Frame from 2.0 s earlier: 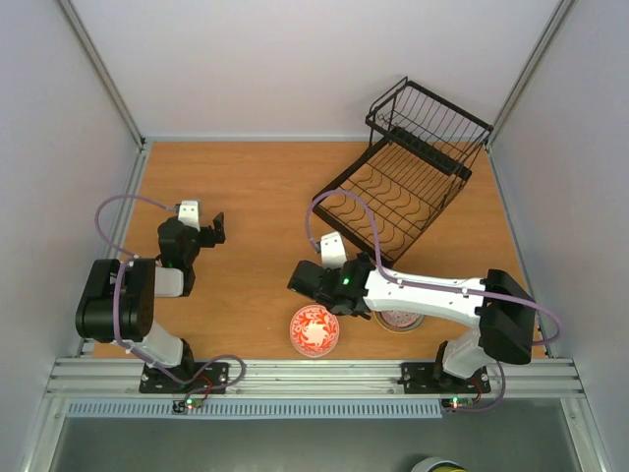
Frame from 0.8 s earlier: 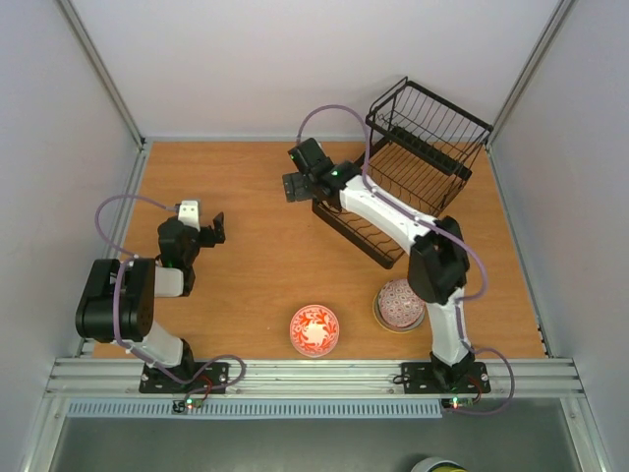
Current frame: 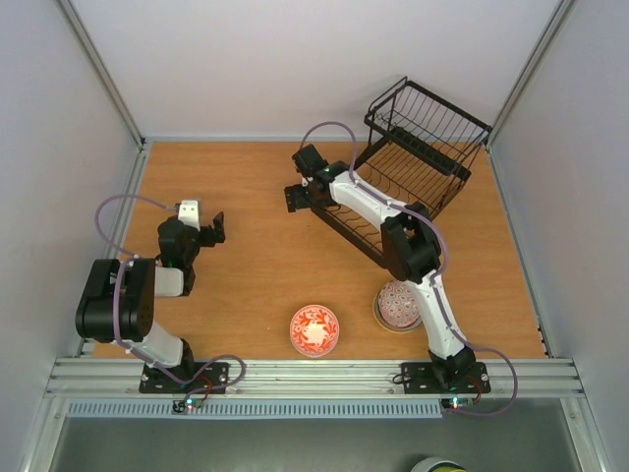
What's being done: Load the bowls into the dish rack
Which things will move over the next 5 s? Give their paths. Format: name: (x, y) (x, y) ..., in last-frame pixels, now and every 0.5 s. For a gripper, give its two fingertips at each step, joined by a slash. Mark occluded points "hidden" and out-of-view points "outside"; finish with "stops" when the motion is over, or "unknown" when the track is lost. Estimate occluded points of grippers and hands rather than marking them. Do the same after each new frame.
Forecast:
black wire dish rack: (401, 174) (374, 184) (353, 195) (353, 195) (353, 195) (353, 195) (352, 195) (348, 191) (342, 186) (336, 181) (336, 181)
left gripper: (222, 213)/(224, 239) (222, 213)/(224, 239) (222, 213)/(224, 239) (222, 213)/(224, 239) (222, 213)/(224, 239) (220, 215)/(222, 237) (216, 212)/(218, 222) (260, 193)/(257, 197) (273, 220)/(270, 224) (283, 243)/(280, 247) (272, 228)/(269, 232)
right gripper: (290, 210)/(287, 191) (265, 234)/(258, 214) (261, 244)/(250, 224) (318, 212)/(313, 191) (372, 225)/(374, 212) (405, 228)/(409, 220) (403, 232)/(406, 227) (395, 221)/(398, 216) (388, 203)/(390, 197) (381, 185)/(382, 178) (383, 194)/(385, 187)

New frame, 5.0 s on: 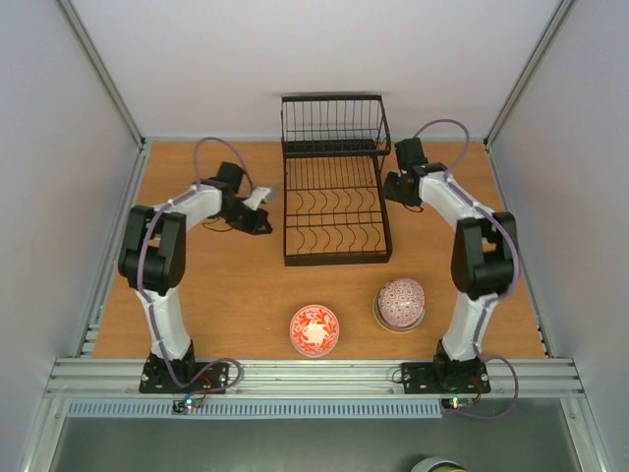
orange floral bowl: (314, 330) (314, 330) (314, 330) (314, 330) (314, 330) (313, 329) (312, 311) (309, 280) (293, 261) (287, 266) (286, 272)
left gripper: (272, 228)/(269, 232) (260, 220)/(258, 224) (260, 216)/(258, 220) (261, 214)/(259, 218) (261, 214)/(259, 218) (262, 215)/(261, 219) (270, 220)/(277, 229) (277, 234)/(285, 256) (280, 248)/(291, 263) (281, 251)/(287, 257) (283, 259)/(287, 264)
right gripper: (383, 194)/(385, 187) (387, 224)/(389, 213) (363, 284)/(357, 267) (344, 322)/(333, 301) (335, 330)/(325, 310) (329, 331)/(323, 318) (332, 319)/(326, 310) (327, 289)/(321, 280) (310, 272)/(303, 261) (303, 277)/(298, 265) (288, 281)/(310, 297)

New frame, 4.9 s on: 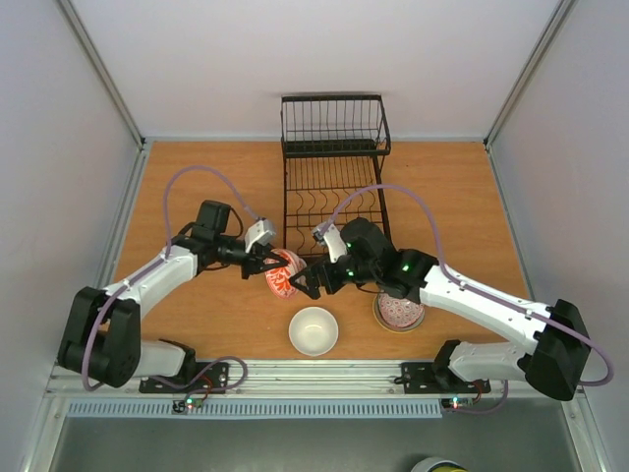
orange floral bowl: (286, 272) (282, 272) (282, 272) (333, 206) (348, 204) (355, 195) (357, 193) (364, 190) stops
left gripper: (283, 259)/(288, 264) (279, 259)/(283, 264) (279, 259)/(283, 264) (274, 232)/(285, 256) (269, 223)/(284, 248) stops
right gripper: (290, 281)/(312, 297) (278, 281)/(303, 296) (279, 279)/(301, 292) (325, 226)/(331, 212) (337, 216)/(348, 209) (344, 208)/(356, 201) (346, 208)/(358, 200) (350, 213)/(363, 202) (349, 233)/(348, 213) (330, 312)/(319, 290) (328, 334)/(317, 313)

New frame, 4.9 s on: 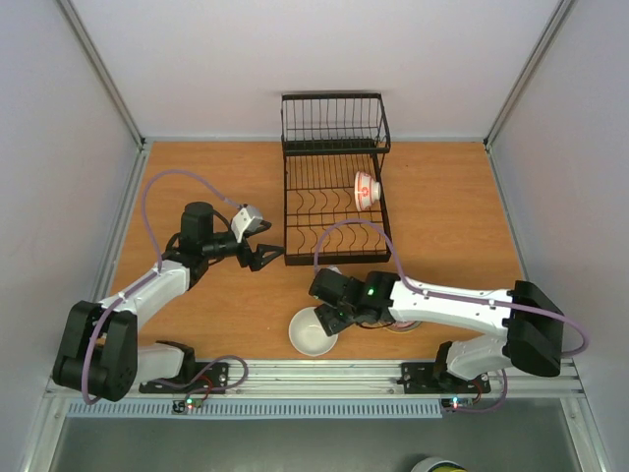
plain white bowl: (313, 331) (313, 331) (309, 301) (306, 285) (296, 275) (286, 271) (285, 280) (282, 278) (285, 277) (307, 224) (324, 189)
left gripper: (271, 224)/(285, 249) (270, 222)/(285, 246) (276, 235)/(290, 256) (279, 241)/(291, 263) (279, 248)/(286, 263) (279, 256)/(284, 261) (283, 263)/(288, 267) (280, 262)/(284, 266) (276, 253)/(285, 267) (272, 235)/(287, 258) (269, 226)/(286, 250)
right gripper: (328, 334)/(316, 312) (328, 333)/(321, 319) (324, 310)/(318, 298) (322, 295)/(316, 286) (311, 287)/(305, 276) (298, 281)/(294, 272) (287, 278)/(306, 299) (280, 284)/(304, 303) (281, 285)/(304, 304) (295, 244)/(311, 239) (317, 205)/(330, 192)

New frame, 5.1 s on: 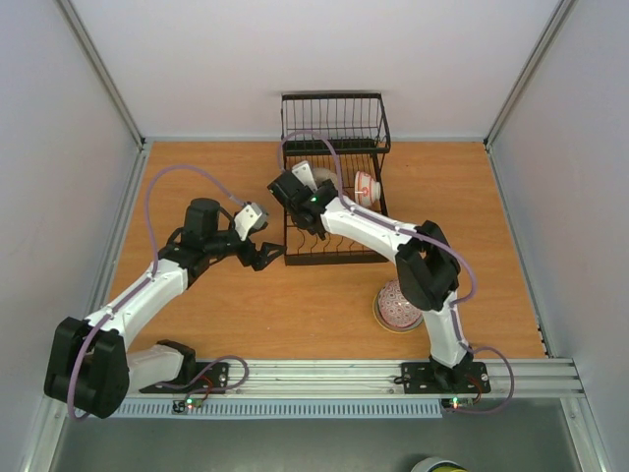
plain white bowl: (325, 186) (341, 188) (343, 190) (346, 190) (357, 189) (356, 189) (361, 191) stops
right gripper: (320, 201)/(333, 188) (338, 200)/(349, 186) (341, 201)/(352, 188) (345, 201)/(356, 188) (363, 199)/(372, 182) (366, 201)/(376, 189) (372, 211)/(380, 193) (387, 257)/(391, 238) (415, 297)/(417, 283) (411, 299)/(405, 285) (408, 302)/(399, 287)

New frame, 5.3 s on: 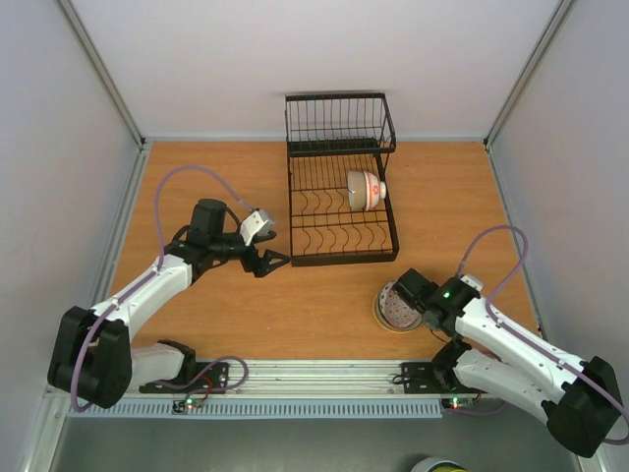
pink speckled bowl: (404, 304) (403, 303) (402, 303) (402, 303) (402, 303) (402, 303) (402, 303) (402, 304) (400, 307) (387, 277) (374, 238)
left gripper: (276, 234)/(291, 259) (310, 228)/(323, 251) (362, 248)/(370, 265) (382, 261)/(388, 276) (373, 245)/(379, 260) (372, 244)/(379, 259) (395, 276)/(401, 290) (392, 285)/(396, 298) (390, 291)/(393, 301) (376, 259)/(378, 264) (359, 217)/(362, 223)
right gripper: (406, 304)/(396, 289) (418, 296)/(409, 282) (444, 292)/(449, 271) (450, 293)/(466, 270) (436, 293)/(449, 272) (438, 296)/(450, 275) (454, 305)/(479, 281) (453, 305)/(479, 281) (453, 305)/(479, 280) (448, 294)/(468, 270) (441, 282)/(455, 258)

